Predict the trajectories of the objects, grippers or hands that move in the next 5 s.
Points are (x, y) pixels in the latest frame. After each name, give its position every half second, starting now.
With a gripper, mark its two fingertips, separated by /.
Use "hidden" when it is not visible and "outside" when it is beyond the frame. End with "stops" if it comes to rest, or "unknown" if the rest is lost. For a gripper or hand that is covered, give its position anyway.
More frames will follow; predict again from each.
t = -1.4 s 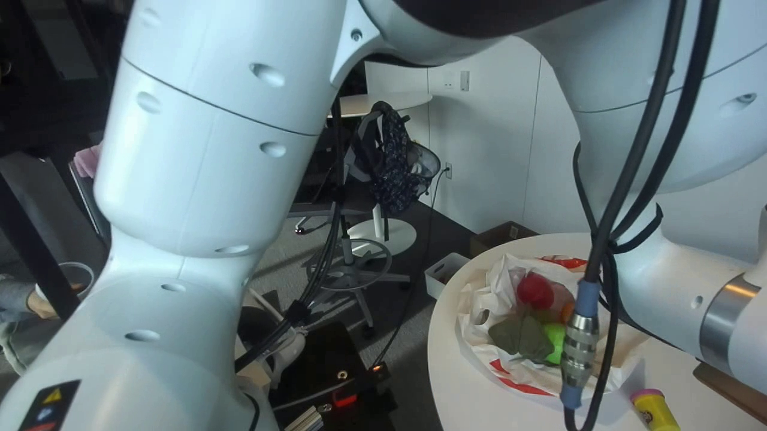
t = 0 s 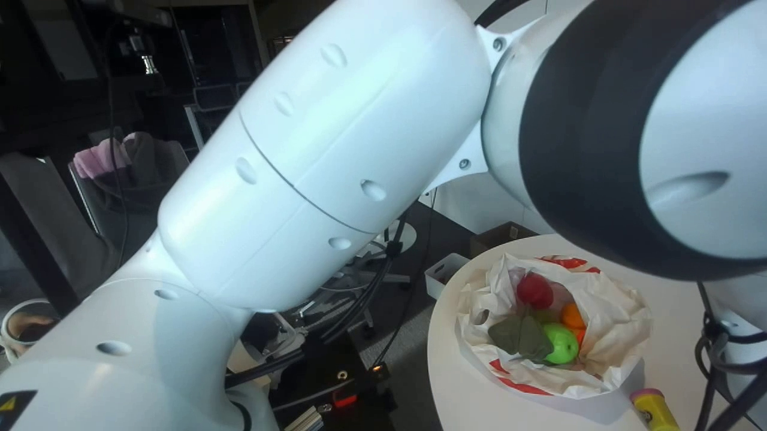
brown plush toy: hidden hidden hidden (725, 401) (638, 364) (551, 328) (551, 324) (558, 322) (563, 326) (566, 336) (567, 338)
green apple: (557, 344) (557, 344) (557, 344) (557, 344) (557, 344) (557, 344) (559, 345) (561, 347) (563, 354) (564, 364) (565, 368)
gripper: outside outside outside (713, 404)/(700, 395) (561, 329)/(553, 326) (542, 311)/(534, 311) (534, 305)/(527, 306) (540, 300)/(533, 301) (544, 313)/(538, 314) (554, 328)/(535, 328) (575, 319)/(531, 316)

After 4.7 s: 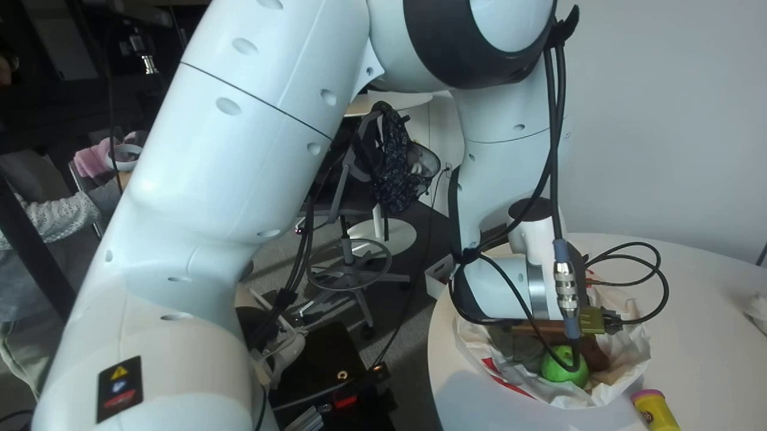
white and red plastic bag: (552, 334) (554, 334) (555, 335) (556, 335) (556, 335) (556, 335) (556, 335) (557, 335) (559, 335) (570, 338) (571, 344)
green apple: (564, 368) (566, 368) (567, 368) (568, 368) (567, 366) (567, 366) (567, 366) (567, 366) (567, 367) (574, 370) (583, 373)
dark green plush toy: (521, 346) (522, 346) (522, 345) (523, 345) (521, 344) (521, 342) (521, 342) (521, 342) (522, 344) (531, 350) (537, 358)
gripper: (563, 325)/(536, 324) (585, 318)/(538, 314) (581, 344)/(530, 331) (518, 354)/(471, 343) (501, 325)/(457, 321) (484, 311)/(443, 309) (481, 309)/(442, 309) (489, 323)/(455, 323) (480, 333)/(467, 332) (479, 340)/(477, 339) (514, 310)/(509, 308)

